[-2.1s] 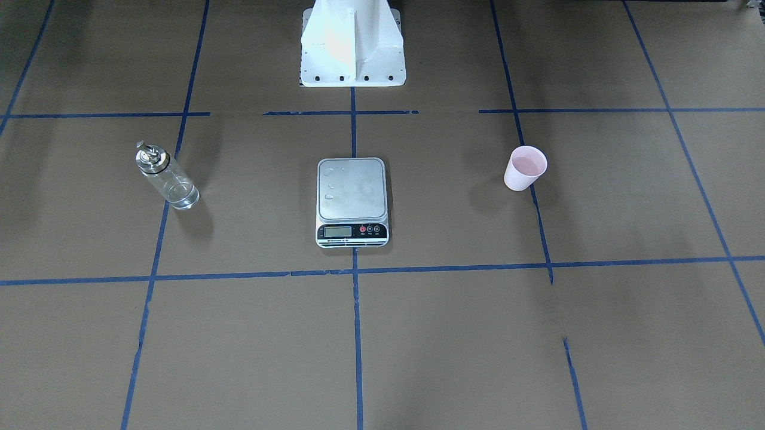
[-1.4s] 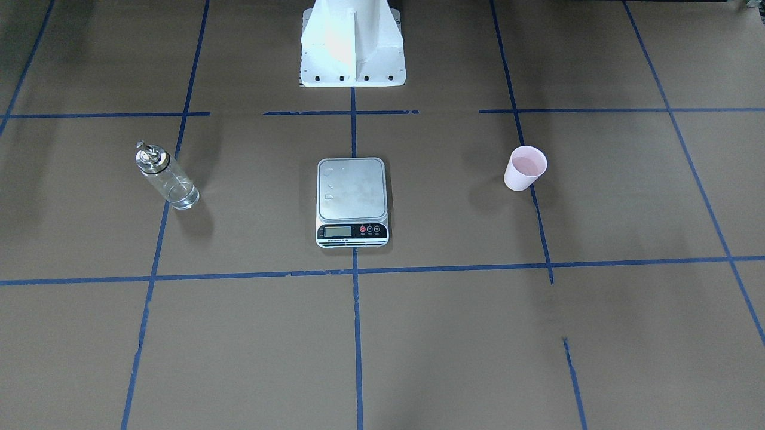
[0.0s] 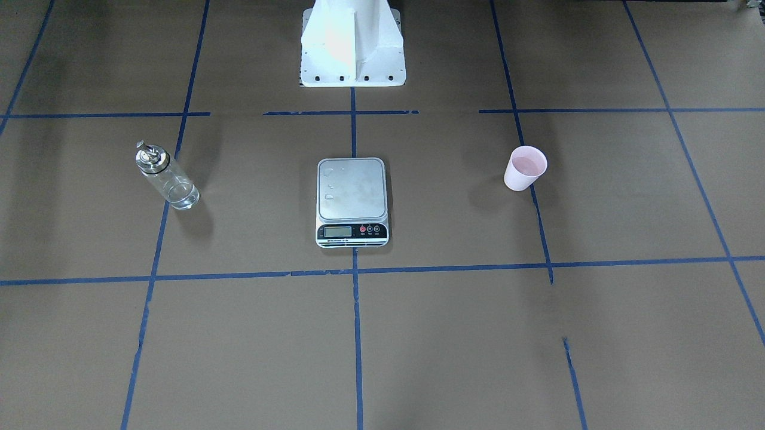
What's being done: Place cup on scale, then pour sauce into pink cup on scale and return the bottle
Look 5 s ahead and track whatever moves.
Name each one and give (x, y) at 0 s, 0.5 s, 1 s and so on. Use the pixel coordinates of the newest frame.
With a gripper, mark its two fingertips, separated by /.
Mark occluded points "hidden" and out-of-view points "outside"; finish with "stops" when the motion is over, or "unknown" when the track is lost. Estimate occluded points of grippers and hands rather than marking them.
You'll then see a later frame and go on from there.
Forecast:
pink cup: (525, 168) (525, 168) (525, 168) (525, 168) (525, 168) (525, 168) (525, 168) (495, 168) (448, 168) (401, 167) (365, 176)
robot's left gripper: outside outside (746, 190)/(698, 170) (640, 152)/(600, 146) (558, 151)/(539, 151) (547, 155)/(529, 156) (547, 161)/(529, 162) (532, 159)/(529, 159) (502, 149)/(501, 149) (420, 152)/(419, 152) (375, 168)/(374, 168)

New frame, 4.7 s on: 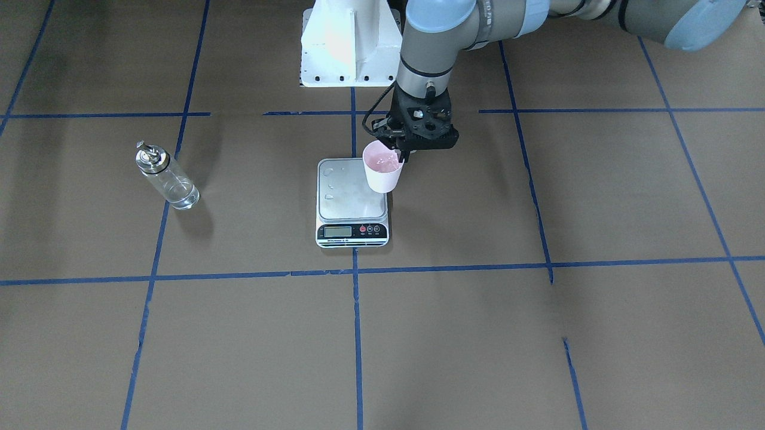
pink cup: (382, 167) (352, 182) stops
robot's left gripper: (398, 159)/(397, 159) (365, 173)/(364, 173) (366, 176)/(359, 176) (389, 162)/(350, 158) (510, 151)/(458, 139) (760, 184)/(694, 173) outside outside outside outside outside
robot's right gripper: outside outside outside outside outside outside outside (106, 123)/(54, 131) (159, 124)/(112, 131) (180, 132)/(134, 135) (185, 155)/(141, 158)

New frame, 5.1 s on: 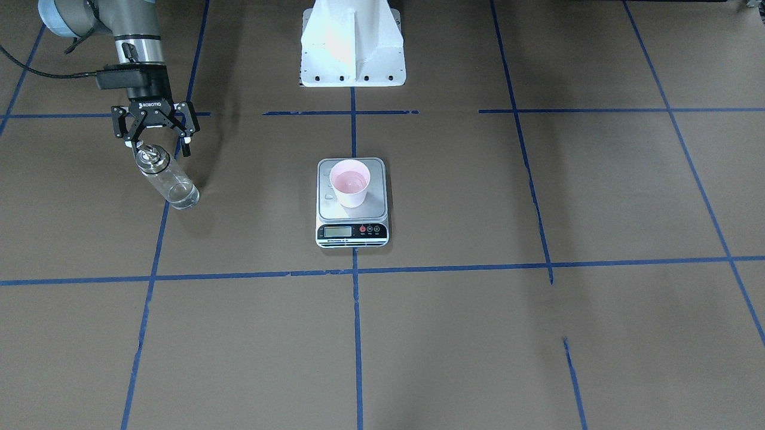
robot's right gripper: (185, 157)/(142, 160) (188, 161)/(144, 163) (189, 163)/(145, 166) (193, 167)/(147, 170) (187, 177)/(140, 178) (181, 181)/(134, 182) (182, 182)/(135, 183) (192, 189)/(146, 191) (181, 193)/(149, 195) (184, 192)/(151, 195) (186, 204)/(149, 207)

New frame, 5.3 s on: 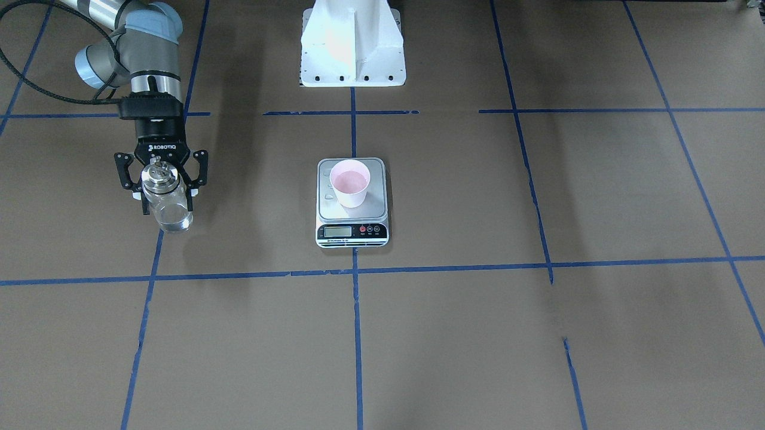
clear glass bottle with metal spout: (166, 196) (190, 202) (219, 194) (244, 180) (247, 177) (250, 174) (257, 172) stops
robot's right gripper: (189, 212)/(150, 215) (212, 224)/(172, 225) (238, 213)/(203, 206) (264, 196)/(237, 185) (260, 197)/(242, 184) (258, 194)/(249, 177) (265, 196)/(264, 178) (262, 194)/(268, 174) stops

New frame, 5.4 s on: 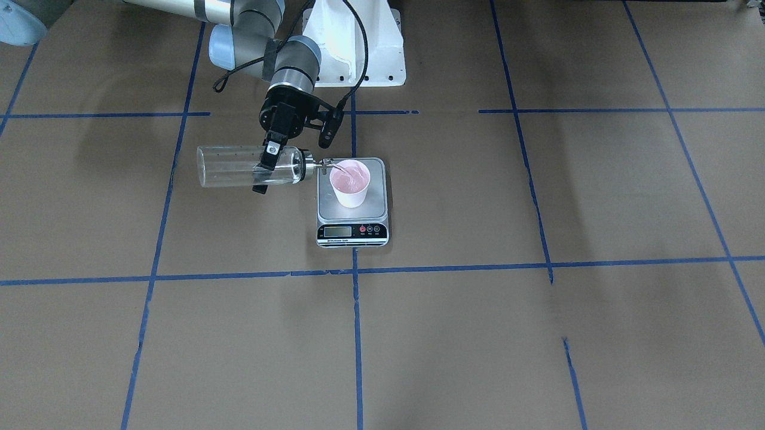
clear glass bottle with metal spout: (256, 166) (254, 168) (252, 170) (254, 165) (261, 154) (267, 144) (224, 160) (185, 176) (176, 179) (167, 183) (164, 184)
robot's right gripper: (258, 192)/(266, 172) (258, 192)/(265, 171) (256, 193)/(256, 173) (272, 191)/(259, 176) (301, 178)/(272, 172) (289, 160)/(251, 162) (242, 179)/(204, 182) (203, 193)/(167, 195) (191, 198)/(157, 199) (181, 201)/(147, 201) (189, 199)/(148, 199)

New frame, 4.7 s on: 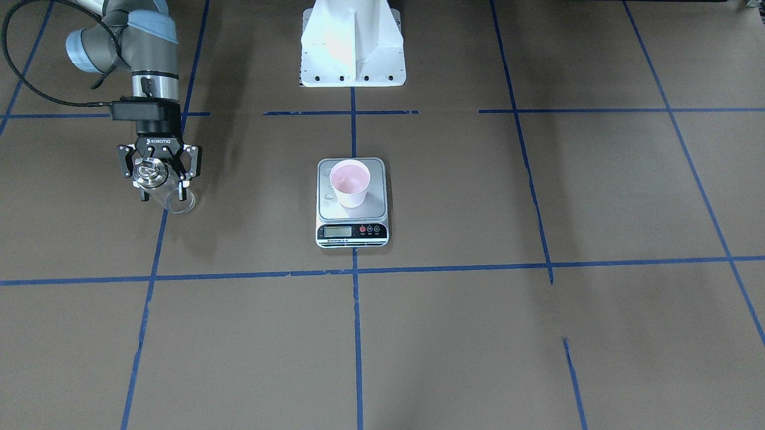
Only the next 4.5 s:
robot's right gripper: (181, 201)/(148, 202) (190, 197)/(145, 197) (186, 199)/(141, 198) (194, 191)/(150, 191) (197, 179)/(153, 180) (204, 156)/(161, 159) (175, 143)/(131, 149) (125, 168)/(75, 173) (29, 180)/outside outside

